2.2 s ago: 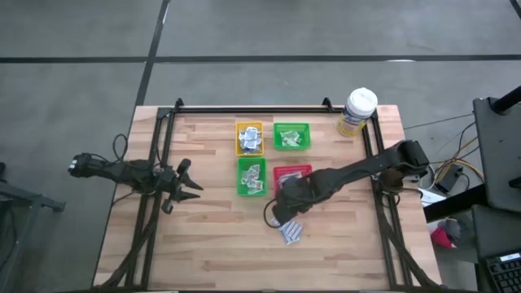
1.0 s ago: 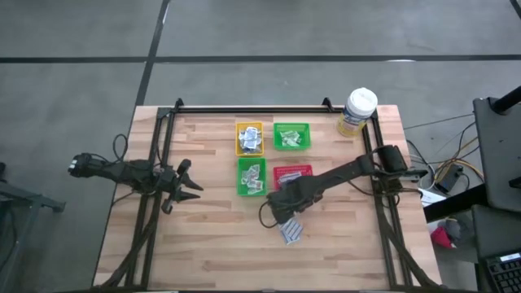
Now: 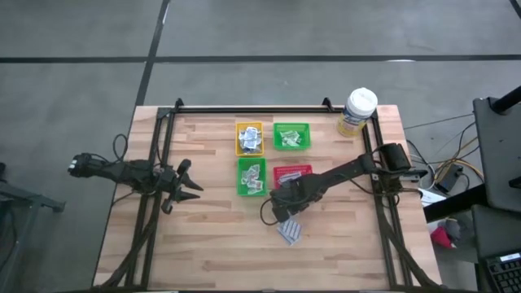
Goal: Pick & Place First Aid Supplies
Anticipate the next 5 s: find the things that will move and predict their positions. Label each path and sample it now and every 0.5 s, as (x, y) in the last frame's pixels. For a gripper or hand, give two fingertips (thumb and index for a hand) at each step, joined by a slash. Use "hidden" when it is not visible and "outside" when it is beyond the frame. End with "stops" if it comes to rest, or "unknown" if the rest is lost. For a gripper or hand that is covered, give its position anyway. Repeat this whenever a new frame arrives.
white bandage strip pack: (287, 216) (292, 220) (297, 223) (302, 224) (307, 220) (312, 216) (314, 214) (315, 212) stops
white bandage strip pack: (289, 230) (291, 234) (293, 238) stops
robot's right gripper: (292, 210)/(293, 209) (299, 209)/(299, 209) (307, 217)/(307, 217) (312, 216)/(312, 216) (322, 208)/(322, 208) (327, 207)/(327, 207) (325, 208)/(325, 208) (326, 206)/(326, 206) (328, 203)/(328, 203) (329, 209)/(334, 206) (322, 211)/(328, 208)

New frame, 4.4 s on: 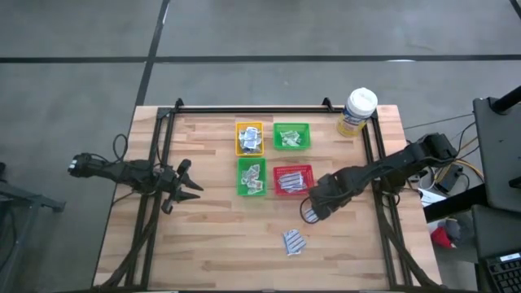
white bandage strip pack: (316, 213) (318, 212) (320, 212) (322, 211) (321, 212) (324, 210) (328, 209) (316, 211) (303, 204) (296, 192) (291, 182)
robot's right gripper: (332, 207)/(336, 205) (324, 211)/(330, 207) (323, 207)/(330, 204) (330, 207)/(335, 205) (326, 208)/(333, 206) (328, 210)/(333, 208) (332, 209)/(333, 208) (328, 208)/(328, 208) (300, 183)/(300, 183) (294, 177)/(294, 177) (298, 178)/(298, 178)

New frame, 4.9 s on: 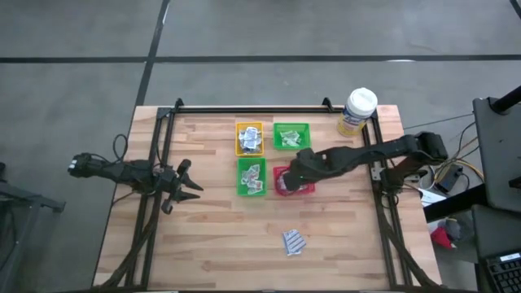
robot's right gripper: (299, 177)/(299, 177) (295, 179)/(295, 179) (297, 181)/(299, 180) (298, 178)/(303, 175) (304, 193)/(307, 190) (312, 215)/(314, 212) (315, 221)/(317, 219) (309, 233)/(311, 230) (305, 242)/(310, 235) (300, 241)/(306, 235) (300, 241)/(305, 236)

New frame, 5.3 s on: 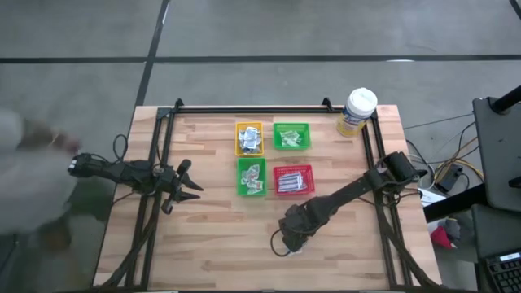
white bandage strip pack: (296, 240) (296, 240) (292, 237) (287, 235) (280, 219) (271, 200) (294, 177) (292, 180) stops
human hand: (73, 151)/(80, 146) (107, 79)/(116, 84) outside outside outside outside outside outside outside outside outside
robot's right gripper: (300, 238)/(303, 235) (303, 236)/(303, 235) (305, 233)/(305, 233) (296, 235)/(296, 235) (284, 230)/(284, 230) (272, 204)/(272, 204) (299, 176)/(299, 176) (305, 178)/(305, 178) (298, 177)/(298, 177) (296, 179)/(296, 179) (299, 182)/(299, 182)

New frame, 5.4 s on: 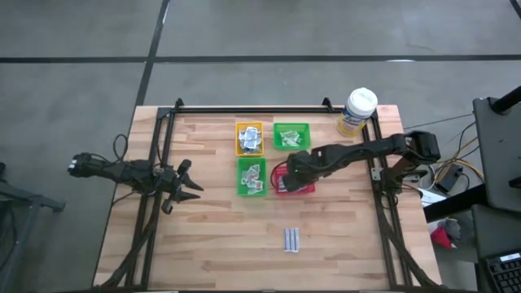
robot's right gripper: (297, 183)/(300, 181) (293, 198)/(295, 196) (301, 222)/(304, 220) (300, 222)/(305, 220) (295, 223)/(303, 222) (296, 229)/(303, 228) (291, 241)/(298, 240) (293, 244)/(298, 243) (295, 244)/(300, 243) (297, 244)/(301, 243) (300, 242)/(302, 242)

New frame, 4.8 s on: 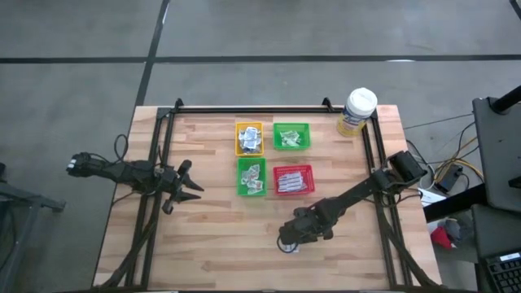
white bandage strip pack: (291, 240) (304, 233) (309, 230) (310, 230) (311, 231) (312, 232) (312, 231) (313, 230) (313, 230) hidden (296, 181)
robot's right gripper: (300, 242)/(302, 242) (306, 239)/(306, 239) (316, 233)/(316, 232) (315, 235)/(319, 234) (312, 238)/(317, 236) (318, 238)/(323, 236) (316, 239)/(322, 237) (317, 240)/(321, 239) (324, 236)/(324, 236) (307, 211)/(307, 211) (302, 176)/(302, 176)

